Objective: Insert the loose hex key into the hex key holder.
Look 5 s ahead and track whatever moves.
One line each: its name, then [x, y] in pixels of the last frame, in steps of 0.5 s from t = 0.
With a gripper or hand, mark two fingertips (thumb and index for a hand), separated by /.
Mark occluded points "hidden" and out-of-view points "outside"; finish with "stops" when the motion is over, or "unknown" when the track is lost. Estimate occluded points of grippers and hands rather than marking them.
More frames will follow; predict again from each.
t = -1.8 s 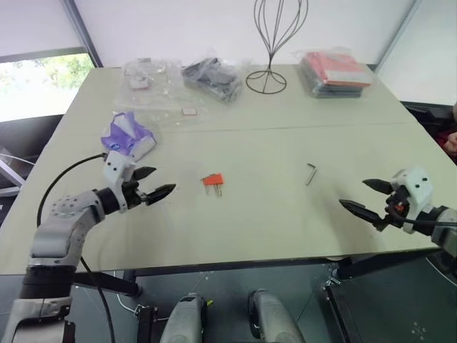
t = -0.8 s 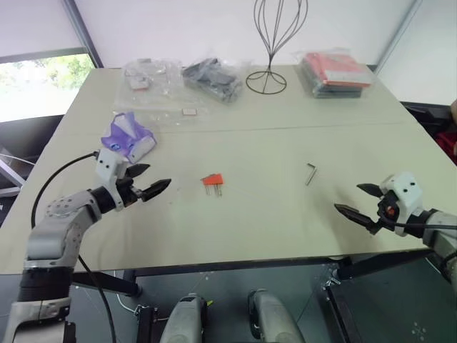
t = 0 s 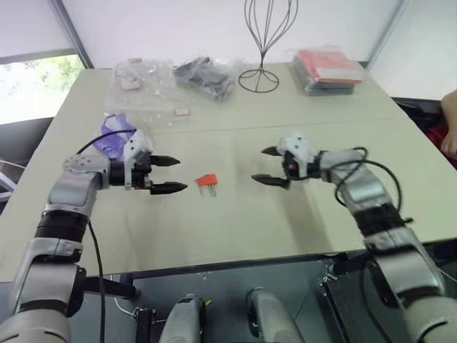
orange hex key holder with keys: [207, 182] [208, 181] [202, 181] [197, 180] [218, 138] [223, 129] [225, 127] [226, 128] [222, 142] [217, 158] [229, 168]
left gripper: [181, 161]/[188, 186] [175, 177]/[183, 202] [173, 182]/[184, 206] [172, 182]/[186, 206] [177, 160]/[190, 182] [215, 128]/[227, 149] [230, 115]/[244, 135] [234, 125]/[240, 132] [231, 141]/[234, 145] [225, 159]/[228, 163] [237, 169]/[240, 173]
right gripper: [261, 152]/[251, 177] [227, 164]/[222, 188] [214, 167]/[208, 191] [204, 174]/[200, 184] [224, 130]/[223, 141] [230, 119]/[231, 134] [232, 117]/[235, 133] [233, 117]/[234, 134] [265, 125]/[261, 138] [306, 135]/[295, 145] [306, 138]/[292, 164]
human hand: [441, 148]/[447, 156] [446, 148]/[452, 156] [437, 145]/[443, 153] [433, 144]/[438, 153] [434, 144]/[440, 152] [448, 152]/[452, 159] [453, 155]/[456, 163] [442, 142]/[450, 151] [437, 141]/[445, 149] [434, 143]/[441, 150] [439, 146]/[445, 153]

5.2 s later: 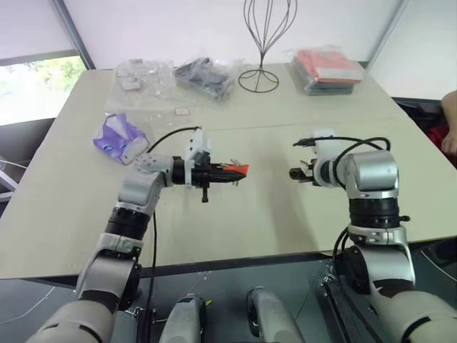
silver hex key: [306, 169] [300, 170] [295, 164] [286, 166] [287, 166] [287, 166] [287, 166] hidden [288, 178] [290, 180] [291, 182]
right gripper: [301, 142]/[289, 173] [293, 144]/[287, 164] [291, 154]/[285, 166] [293, 137]/[297, 145] [302, 142]/[286, 156] [303, 129]/[286, 151] [282, 134]/[267, 156] [281, 147]/[269, 166] [281, 167]/[274, 170] [291, 160]/[280, 174] [301, 152]/[284, 176]

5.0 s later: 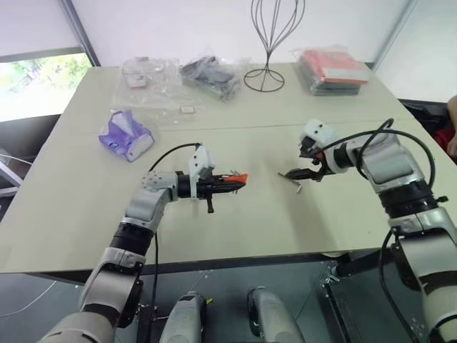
silver hex key: [291, 182] [291, 182] [290, 184] [303, 175] [302, 201] [309, 199] [313, 197] hidden hidden [313, 197] [309, 193]
right gripper: [301, 152]/[284, 176] [293, 165]/[285, 186] [291, 180]/[288, 184] [302, 173]/[304, 177] [293, 192]/[303, 198] [301, 161]/[309, 178] [314, 151]/[297, 172] [303, 185]/[281, 195] [305, 188]/[289, 196] [307, 190]/[296, 196] [305, 191]/[298, 193]

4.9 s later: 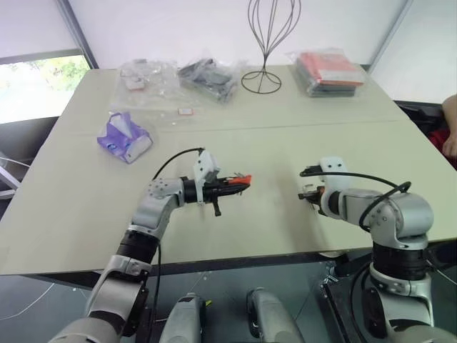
orange hex key holder with keys: [239, 182] [238, 181] [243, 144] [248, 131] [252, 123] stops
silver hex key: [310, 197] [307, 180] [287, 92] [265, 76] [265, 84] [267, 88] [267, 89] [267, 91] [268, 93] [268, 96] [268, 99]
left gripper: [248, 182]/[251, 186] [246, 180]/[249, 184] [253, 144]/[256, 147] [257, 130]/[260, 134] [261, 123]/[264, 128] stops
right gripper: [305, 194]/[298, 196] [303, 178]/[298, 180] [288, 91]/[283, 91] [266, 75]/[261, 75] [267, 82]/[262, 83] [269, 85]/[264, 86] [269, 87]/[264, 87] [269, 88]/[264, 88] [269, 90]/[264, 90] [269, 92]/[264, 93] [270, 95]/[265, 97]
human hand: [443, 151]/[448, 158] [439, 149]/[446, 156] [446, 149]/[451, 156] [444, 149]/[451, 156] [448, 142]/[454, 150] outside outside outside outside outside [426, 117]/[431, 124]

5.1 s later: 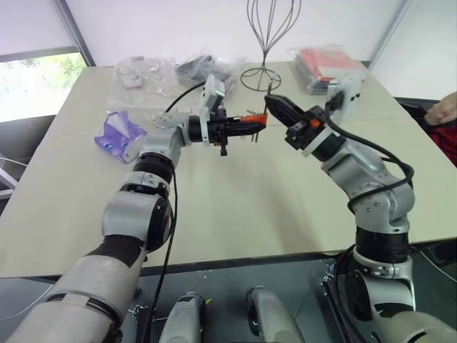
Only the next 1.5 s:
orange hex key holder with keys: [253, 122] [256, 124] [229, 154] [210, 172]
silver hex key: [268, 99] [264, 126] [237, 156] [216, 171]
left gripper: [263, 123]/[266, 126] [265, 124]/[268, 127] [236, 154]/[240, 157] [217, 171]/[221, 174]
right gripper: [270, 95]/[265, 97] [270, 108]/[248, 117] [310, 125]/[287, 139] [280, 187]/[268, 211]
human hand: [426, 117]/[431, 124] [414, 119]/[423, 130] [413, 119]/[419, 130] [417, 122]/[423, 134]

